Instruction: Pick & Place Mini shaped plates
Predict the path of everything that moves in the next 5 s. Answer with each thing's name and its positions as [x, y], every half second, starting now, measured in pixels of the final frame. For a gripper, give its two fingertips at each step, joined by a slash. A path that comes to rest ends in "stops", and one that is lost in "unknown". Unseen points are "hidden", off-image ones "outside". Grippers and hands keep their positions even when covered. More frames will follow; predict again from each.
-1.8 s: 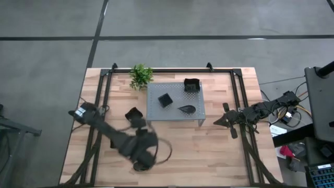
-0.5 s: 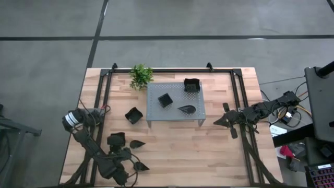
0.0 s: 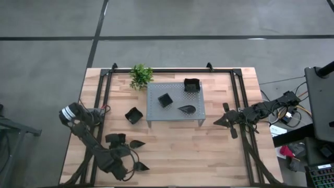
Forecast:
black square mini plate: [118, 140] [125, 140] [150, 131] [164, 127] [171, 145] [175, 150] [174, 151] stops
robot's left gripper: [118, 148]/[118, 150] [124, 149]/[124, 149] [146, 141]/[146, 141] [162, 133]/[162, 133] [164, 153]/[164, 153] [168, 153]/[168, 153] stops
robot's right gripper: [213, 124]/[213, 124] [214, 124]/[213, 124] [213, 124]/[213, 124] [214, 124]/[213, 124] [213, 124]/[213, 124] [218, 126]/[218, 126] [214, 135]/[213, 134] [198, 147]/[195, 143] [186, 152]/[184, 149] [178, 156]/[176, 152] [179, 157]/[178, 156]

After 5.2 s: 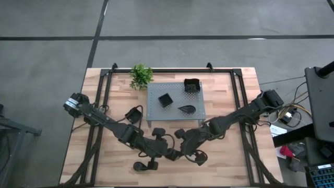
black square mini plate: [174, 154] [178, 139] [184, 115] [190, 89] [192, 86] stops
robot's left gripper: [169, 154]/[169, 154] [170, 148]/[170, 152] [165, 155]/[164, 161] [163, 156]/[163, 162] [163, 156]/[162, 162] [163, 156]/[162, 162] [149, 155]/[149, 160] [132, 135]/[134, 139] [133, 124]/[135, 128] [133, 120]/[135, 124] [133, 122]/[133, 122]
robot's right gripper: [179, 157]/[179, 157] [183, 151]/[183, 151] [189, 122]/[189, 122] [193, 92]/[193, 92] [193, 89]/[193, 89] [193, 89]/[193, 86] [195, 99]/[196, 93] [197, 109]/[197, 104] [198, 112]/[198, 107] stops

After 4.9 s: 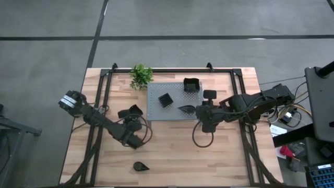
black square mini plate: [134, 113] [136, 117] [136, 117] [136, 117] [134, 118] [135, 124] [145, 139] [155, 147] [159, 149] [160, 149] [161, 146]
robot's left gripper: [134, 120]/[134, 121] [134, 126]/[134, 126] [134, 127]/[134, 129] [135, 123]/[137, 128] [135, 125]/[136, 126] [136, 130]/[136, 130] [141, 147]/[141, 147] [152, 156]/[152, 156] [156, 158]/[156, 158] [156, 157]/[156, 157] [157, 155]/[157, 155]
robot's right gripper: [198, 111]/[198, 108] [198, 111]/[198, 109] [198, 112]/[198, 109] [199, 112]/[199, 110] [199, 112]/[199, 109] [199, 112]/[199, 110] [199, 128]/[198, 126] [191, 150]/[189, 146] [180, 159]/[176, 154] [168, 155]/[164, 148] [165, 155]/[161, 150]

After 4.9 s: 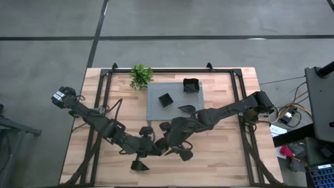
black square mini plate: [161, 146] [162, 146] [163, 139] [173, 118] [183, 97] [189, 84] stops
robot's left gripper: [157, 155]/[157, 155] [158, 154]/[158, 154] [158, 149]/[157, 156] [155, 151]/[153, 159] [154, 153]/[152, 162] [155, 153]/[153, 162] [155, 153]/[153, 162] [154, 153]/[152, 161] [146, 149]/[146, 156] [137, 145]/[139, 151] [141, 156]/[142, 162]
robot's right gripper: [165, 155]/[161, 149] [165, 152]/[165, 152] [170, 146]/[170, 146] [175, 128]/[175, 128] [187, 104]/[187, 104] [192, 87]/[192, 87] [191, 89]/[191, 89] [192, 91]/[192, 88] [192, 104]/[191, 98] [196, 117]/[195, 112] [197, 121]/[196, 118]

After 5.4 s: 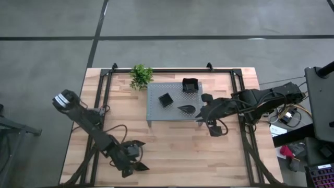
black teardrop mini plate: [140, 167] [141, 169] [142, 171] [142, 171] [142, 171] [151, 164] [157, 157] [161, 152] [162, 147] [160, 143] [158, 140]
robot's left gripper: [136, 162]/[137, 168] [138, 159]/[139, 165] [141, 166]/[141, 166] [143, 164]/[143, 167] [142, 166]/[142, 169] [147, 164]/[147, 164] [156, 155]/[156, 155] [158, 151]/[158, 151] [161, 147]/[161, 147] [157, 137]/[157, 137] [155, 129]/[155, 129]
robot's right gripper: [196, 121]/[196, 119] [196, 121]/[195, 119] [196, 121]/[195, 119] [196, 122]/[196, 120] [196, 122]/[196, 120] [196, 126]/[195, 124] [189, 146]/[188, 144] [177, 157]/[174, 154] [171, 157]/[170, 154] [167, 148]/[167, 145] [161, 142]/[162, 139]

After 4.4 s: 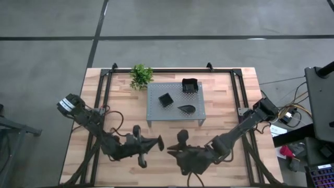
black teardrop mini plate: [161, 143] [159, 140] [156, 138] [157, 137] [157, 136] [157, 136] [157, 135] [159, 133] [162, 128] [178, 116] [186, 108]
robot's left gripper: [159, 140]/[159, 140] [156, 130]/[156, 130] [154, 132]/[154, 132] [153, 131]/[153, 131] [154, 130]/[154, 130] [154, 130]/[154, 130] [154, 131]/[154, 131] [156, 133]/[156, 133] [158, 135]/[158, 135] [165, 143]/[165, 143] [164, 153]/[164, 153]
robot's right gripper: [168, 152]/[167, 149] [162, 143]/[163, 140] [160, 136]/[162, 129] [159, 141]/[161, 134] [159, 139]/[160, 135] [160, 138]/[161, 135] [161, 136]/[162, 133] [163, 132]/[164, 131] [167, 127]/[168, 125] [181, 116]/[182, 115] [192, 109]/[193, 108]

